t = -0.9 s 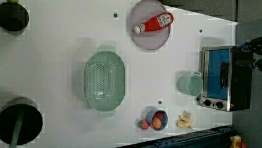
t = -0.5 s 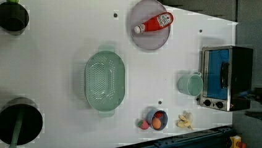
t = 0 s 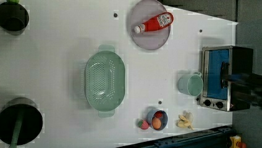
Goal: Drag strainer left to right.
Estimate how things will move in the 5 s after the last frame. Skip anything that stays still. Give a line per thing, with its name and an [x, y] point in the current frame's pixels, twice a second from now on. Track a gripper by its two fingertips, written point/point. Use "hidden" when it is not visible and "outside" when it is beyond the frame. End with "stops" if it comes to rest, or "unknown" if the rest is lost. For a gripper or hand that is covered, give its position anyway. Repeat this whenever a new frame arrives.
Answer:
green oval strainer: [104, 81] [104, 81] [105, 82] [105, 82] [108, 83] [118, 82] [131, 80] [149, 78] [161, 79] [170, 80] [175, 80]
black robot gripper: [224, 78]/[233, 95] [135, 87]/[150, 105] [126, 83]/[137, 102] [117, 79]/[125, 99] [112, 76]/[115, 95] [122, 74]/[124, 93] [134, 72]/[135, 90] [152, 71]/[153, 88] [165, 72]/[165, 88] [173, 73]/[173, 89] [178, 73]/[181, 89]

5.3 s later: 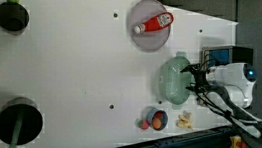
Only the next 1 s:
black robot gripper: [180, 72]/[185, 88] [203, 66]/[211, 85] [230, 81]/[238, 101]

